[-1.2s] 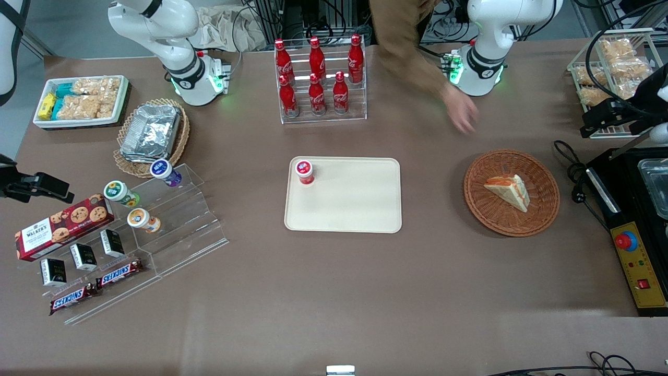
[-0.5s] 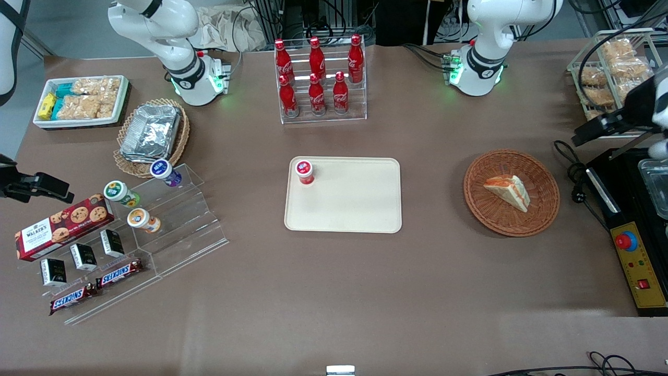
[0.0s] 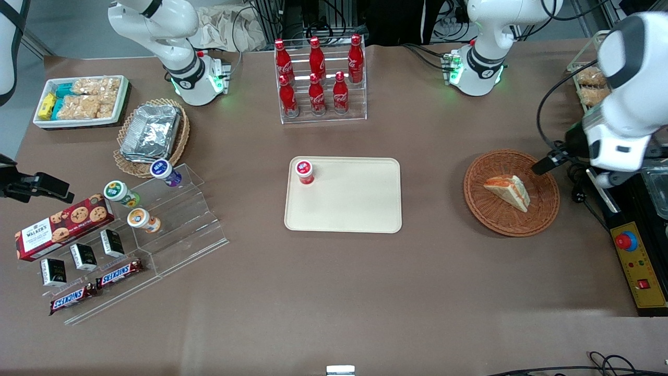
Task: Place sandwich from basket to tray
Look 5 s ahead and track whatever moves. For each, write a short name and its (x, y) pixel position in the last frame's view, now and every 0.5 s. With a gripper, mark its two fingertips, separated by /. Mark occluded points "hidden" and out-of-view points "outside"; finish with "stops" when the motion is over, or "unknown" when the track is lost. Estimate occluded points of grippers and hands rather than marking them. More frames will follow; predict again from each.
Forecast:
gripper: (535, 172)/(563, 153) (520, 177)/(542, 159) (513, 185)/(530, 168) (507, 194)/(522, 177) (506, 196)/(521, 178) (520, 186)/(536, 167) (555, 148)/(579, 125) (571, 143)/(596, 119) (535, 176)/(552, 154) (506, 197)/(520, 175) (503, 194)/(517, 174)

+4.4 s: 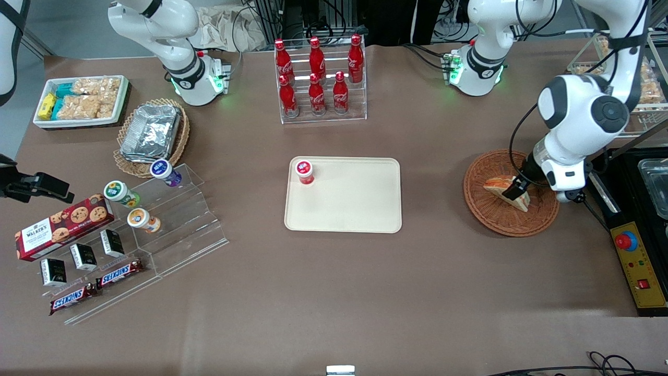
wrapped triangular sandwich: (508, 192) (508, 192) (508, 192) (508, 192) (522, 186) (530, 170) (483, 180) (426, 193) (396, 200) (390, 200) (388, 201)
gripper: (507, 196)/(522, 174) (503, 194)/(517, 174) (506, 197)/(520, 178) (507, 195)/(513, 186) (525, 185)/(529, 181) (536, 164)/(543, 160) (462, 156)/(470, 155) (402, 185)/(409, 185) (390, 184)/(396, 185) (386, 190)/(392, 191) (377, 194)/(400, 197)

